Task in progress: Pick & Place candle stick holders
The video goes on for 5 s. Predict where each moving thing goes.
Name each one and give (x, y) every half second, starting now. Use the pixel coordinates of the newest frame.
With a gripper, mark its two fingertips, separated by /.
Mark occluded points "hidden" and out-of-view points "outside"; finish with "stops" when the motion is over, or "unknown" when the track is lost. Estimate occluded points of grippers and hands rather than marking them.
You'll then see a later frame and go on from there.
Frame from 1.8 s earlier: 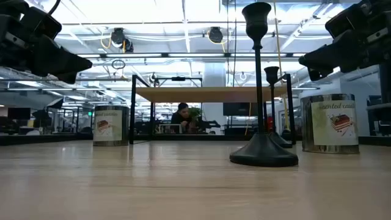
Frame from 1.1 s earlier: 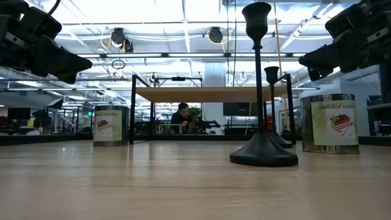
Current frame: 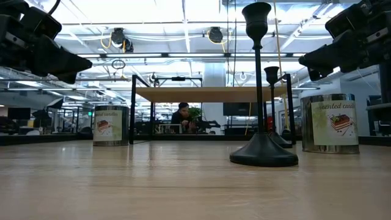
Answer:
robot's left gripper: (91, 64)/(89, 63) (91, 64)/(89, 63) (91, 64)/(89, 63) (91, 64)/(89, 63) (91, 64)/(89, 63) (91, 64)/(89, 63) (91, 64)/(89, 63) (90, 61)/(88, 59) (90, 60)/(88, 59) (91, 53)/(89, 51) (97, 31)/(89, 22)
robot's right gripper: (306, 52)/(302, 54) (306, 52)/(302, 54) (306, 52)/(302, 54) (306, 52)/(302, 54) (306, 52)/(302, 54) (306, 52)/(302, 54) (306, 52)/(302, 54) (306, 52)/(302, 54) (306, 52)/(302, 54) (296, 36)/(293, 37) (280, 62)/(277, 67)

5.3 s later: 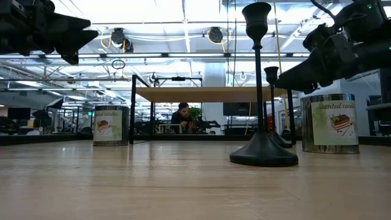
black candlestick holder: (272, 108) (272, 108) (256, 73) (239, 38) (240, 45) (255, 66) stops
robot's left gripper: (97, 32)/(89, 23) (97, 31)/(90, 23) (97, 28)/(90, 21) (97, 29)/(90, 21) (97, 29)/(90, 21) (98, 31)/(92, 23) (99, 32)/(93, 24) (99, 33)/(93, 25) (99, 35)/(93, 27) (93, 9)/outside outside
robot's right gripper: (281, 74)/(277, 81) (275, 93)/(273, 97) (269, 93)/(268, 93) (250, 6)/(249, 6) (239, 33)/(239, 33) (251, 58)/(252, 58) (252, 60)/(254, 61) (252, 53)/(257, 54) (266, 41)/(267, 47) outside/(288, 4) (310, 23)/(287, 42)

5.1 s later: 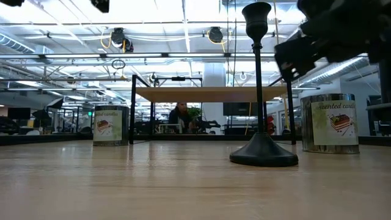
black candlestick holder: (261, 87) (260, 80) (249, 61) (205, 30) (201, 58) (205, 66) stops
robot's left gripper: outside outside outside outside outside outside outside (110, 6)/outside (28, 36)/outside outside outside
robot's right gripper: (302, 31)/(280, 49) (264, 67)/(249, 76) (227, 19)/(227, 20) (200, 16)/(200, 17) (199, 54)/(199, 54) (203, 65)/(204, 65) (205, 66)/(206, 66) (202, 63)/(209, 63) (208, 54)/(215, 55) (211, 31)/(217, 33) (211, 6)/(216, 11)

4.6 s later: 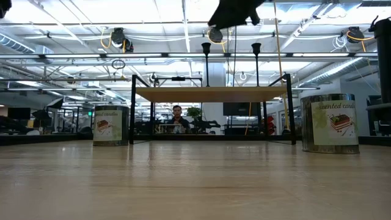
black candlestick holder: hidden hidden hidden (103, 15) (136, 40) (168, 65) (165, 66) stops
robot's left gripper: outside outside outside outside (176, 43)/(177, 43) (174, 72)/(174, 72) (171, 73)/(174, 72) (163, 63)/(168, 62) (128, 48)/(127, 42) (115, 96)/(111, 96) (112, 115)/(111, 117)
robot's right gripper: (211, 24)/(217, 27) (212, 4)/(216, 9) outside/(215, 5) outside/(231, 2) (255, 8)/(257, 12) (254, 11)/(255, 14) (254, 11)/(255, 14) (255, 12)/(256, 15) (257, 33)/(259, 36) (255, 45)/(255, 48) (255, 45)/(255, 48)

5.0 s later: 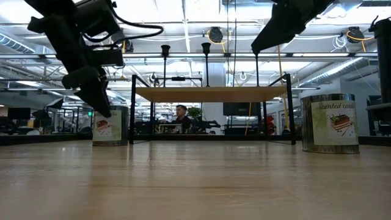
labelled scented candle jar: (111, 126) (129, 105) (147, 84) (165, 63) (164, 72) stops
labelled scented candle jar: (330, 123) (330, 123) (330, 123) (330, 123) (330, 123) (330, 123) (330, 123) (330, 123) (330, 123) (330, 123) (312, 107)
robot's left gripper: (112, 115)/(111, 117) (128, 87)/(128, 87) (167, 6)/(167, 6) (172, 50)/(172, 50) (169, 62)/(169, 62) (167, 64)/(167, 64) (166, 65)/(168, 64) (168, 31)/(168, 28) (140, 23)/(139, 19) (135, 26)/(135, 23) (135, 26)/(135, 24)
robot's right gripper: (255, 45)/(255, 48) (257, 42)/(256, 47) (253, 38)/(252, 43) (255, 39)/(253, 44) (260, 49)/(258, 53) (260, 49)/(258, 53) (260, 49)/(258, 53) (262, 47)/(259, 51) (307, 46)/(294, 57) (355, 90)/(336, 93) (342, 97)/(340, 97)

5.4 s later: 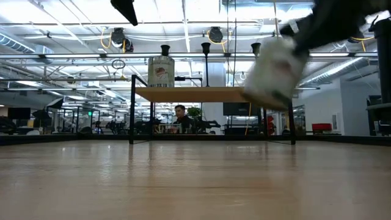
labelled scented candle jar: (276, 74) (242, 53) (223, 65) (216, 69) (218, 70) (218, 70) (218, 70) (218, 70) (214, 71) stops
robot's left gripper: (136, 25)/(136, 23) (142, 22)/(142, 20) stops
robot's right gripper: (293, 45)/(293, 45) (227, 21)/(227, 21) (219, 54)/(219, 55) (220, 58)/(220, 58) (217, 55)/(215, 56) (212, 52)/(210, 52) (218, 56)/(216, 57) (213, 56)/(211, 56) (207, 51)/(205, 51) (211, 55)/(210, 55) (213, 59)/(213, 59)

